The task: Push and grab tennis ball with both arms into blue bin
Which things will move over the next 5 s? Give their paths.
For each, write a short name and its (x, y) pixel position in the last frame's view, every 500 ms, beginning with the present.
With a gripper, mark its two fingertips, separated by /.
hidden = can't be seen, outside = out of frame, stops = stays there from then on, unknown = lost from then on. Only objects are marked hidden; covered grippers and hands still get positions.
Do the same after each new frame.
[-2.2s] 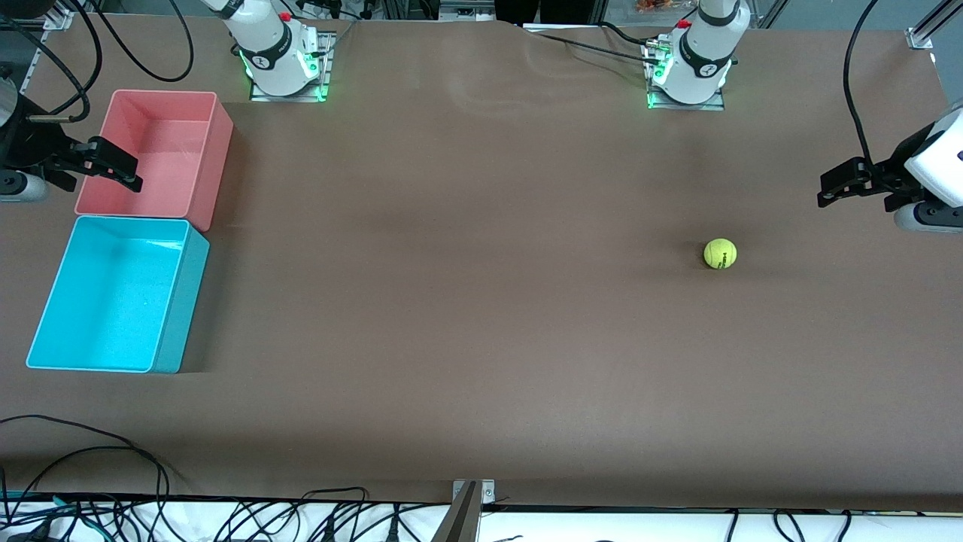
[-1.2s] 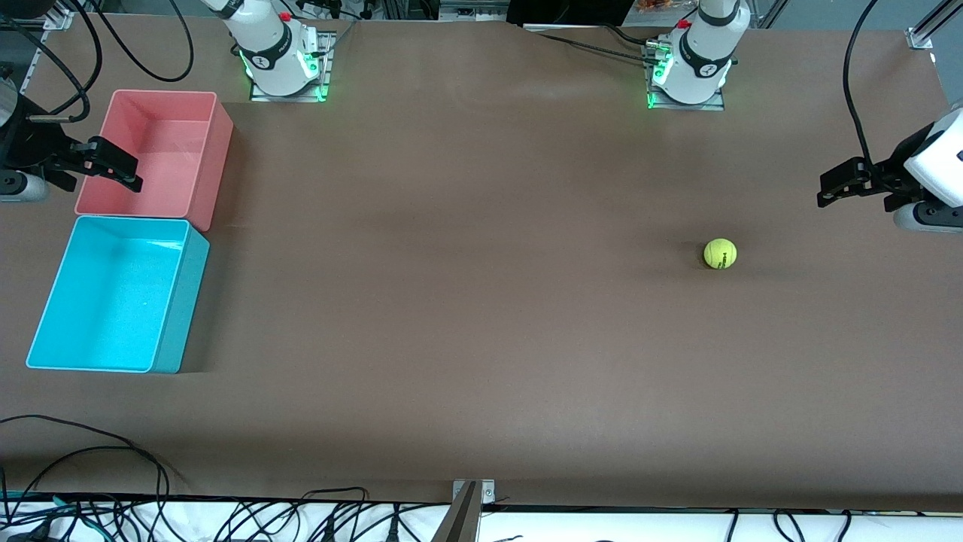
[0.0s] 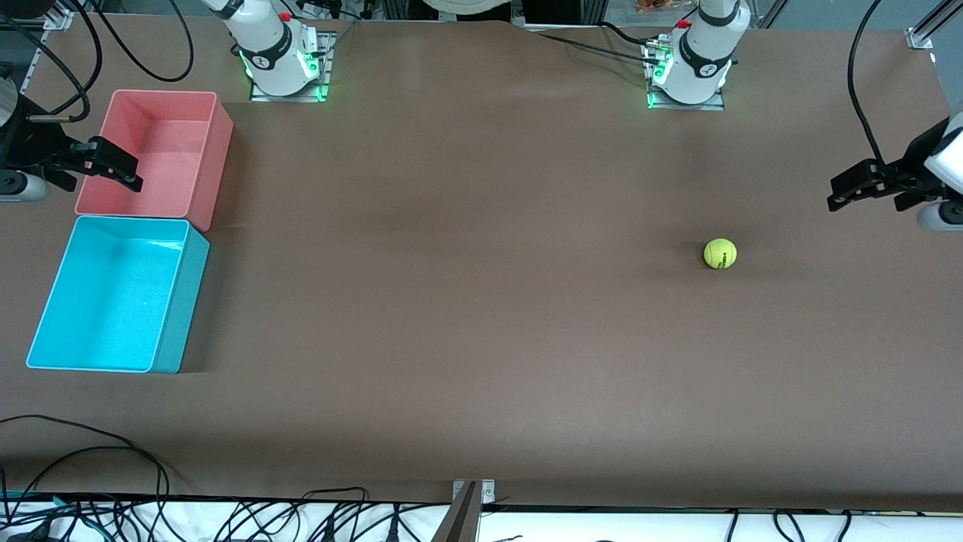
yellow tennis ball: (721, 253) (721, 253) (721, 253) (721, 253) (721, 253) (721, 253) (721, 253) (721, 253) (687, 258) (591, 270) (486, 284)
robot's left gripper: (833, 205)/(894, 204) (841, 216)/(863, 209) (849, 230)/(849, 230) (801, 255)/(801, 254) (771, 256)/(771, 256) (755, 257)/(755, 256) (756, 257)/(756, 257) (800, 248)/(800, 248) (729, 249)/(729, 249) (685, 235)/(685, 235) (721, 248)/(721, 247)

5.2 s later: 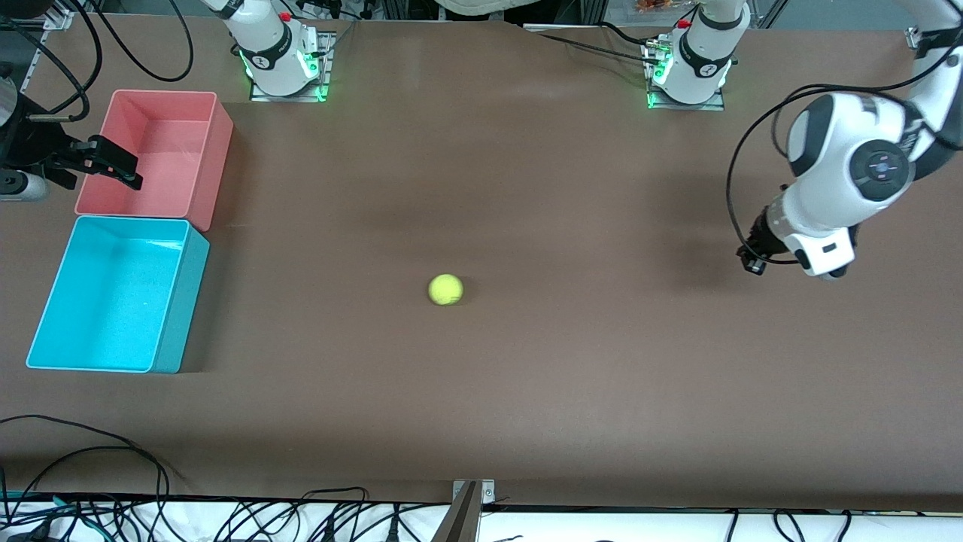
yellow tennis ball: (445, 289) (361, 304) (300, 318) (246, 332) (222, 344) (197, 355) (200, 363) (202, 369) (199, 372) (194, 373) hidden
robot's left gripper: (741, 254)/(742, 253) (784, 254)/(784, 254) (817, 237)/(819, 236) (814, 231)/(855, 225) (821, 229)/(881, 221) (815, 232)/(874, 225) stops
robot's right gripper: (76, 184)/(137, 184) (81, 185)/(141, 185) (110, 207)/(166, 207) (157, 254)/(210, 250) (180, 310)/(230, 305) (188, 332)/(237, 324) (188, 357)/(236, 346) (185, 375)/(232, 361) (182, 385)/(227, 368) (176, 384)/(220, 367) (184, 384)/(215, 372)

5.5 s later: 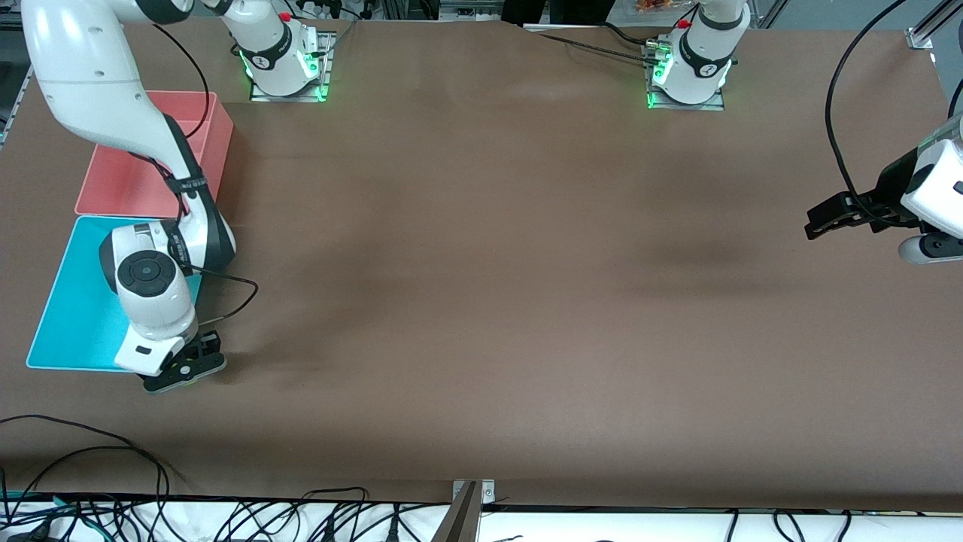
yellow tennis ball: hidden (169, 325) (139, 291) (126, 265) (141, 260) (150, 263) stops
robot's right gripper: (168, 380)/(201, 368) (154, 339)/(189, 331) (118, 294)/(152, 287) (119, 268)/(148, 263) (134, 263)/(160, 260) (122, 266)/(161, 261) (94, 260)/(142, 256) (71, 243)/(129, 241) (97, 198)/(155, 200) (103, 189)/(159, 188) (92, 193)/(148, 192)

